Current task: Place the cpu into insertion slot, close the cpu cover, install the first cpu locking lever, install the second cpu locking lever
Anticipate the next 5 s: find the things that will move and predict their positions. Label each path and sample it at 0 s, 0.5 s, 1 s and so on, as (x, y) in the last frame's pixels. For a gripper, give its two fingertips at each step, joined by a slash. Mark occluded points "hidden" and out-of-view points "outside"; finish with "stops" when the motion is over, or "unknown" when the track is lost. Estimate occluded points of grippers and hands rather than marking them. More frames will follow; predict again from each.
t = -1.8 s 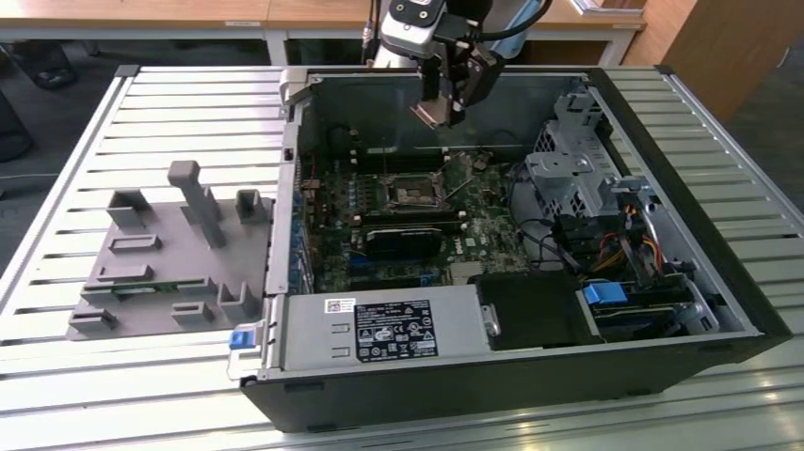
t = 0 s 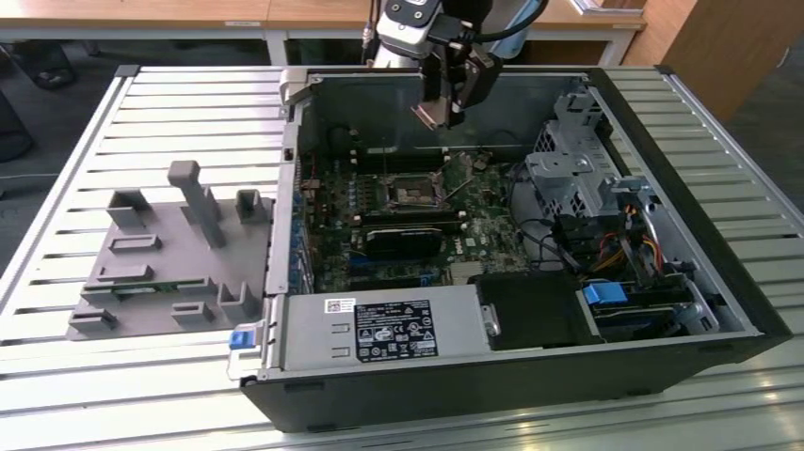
silver CPU chip: (432, 114) (432, 114) (432, 115) (432, 116) (431, 117) (431, 119) (430, 122) (430, 125) (430, 127) (429, 130) (428, 134)
gripper: (455, 148)/(434, 126) (455, 149)/(434, 126) (455, 150)/(434, 127) (455, 151)/(434, 128) (454, 152)/(434, 129) (454, 155)/(434, 132) (454, 156)/(434, 134) (453, 160)/(435, 137) (451, 164)/(437, 140) stops

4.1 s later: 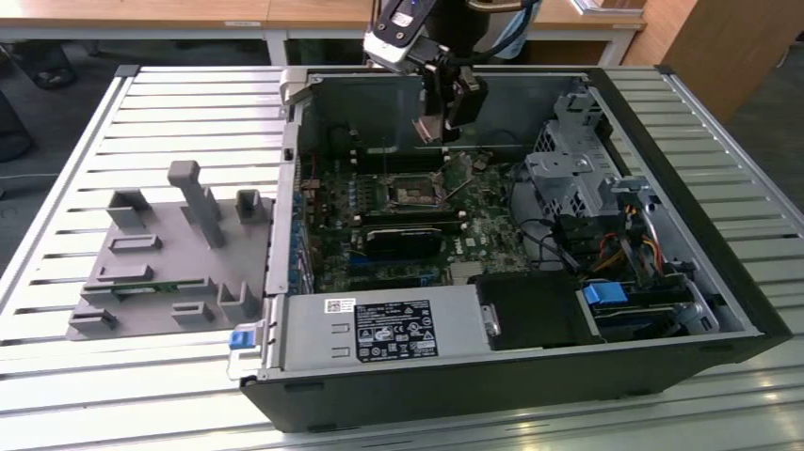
silver CPU chip: (430, 128) (429, 131) (428, 134) (428, 138) (426, 142) (425, 146) (424, 150) (423, 154) (422, 157) stops
gripper: (451, 165)/(437, 140) (450, 168)/(438, 143) (450, 171)/(437, 146) (450, 174)/(438, 149) (449, 178)/(439, 153) (447, 181)/(438, 157) (446, 185)/(437, 160) (443, 188)/(436, 163) (442, 192)/(435, 168) stops

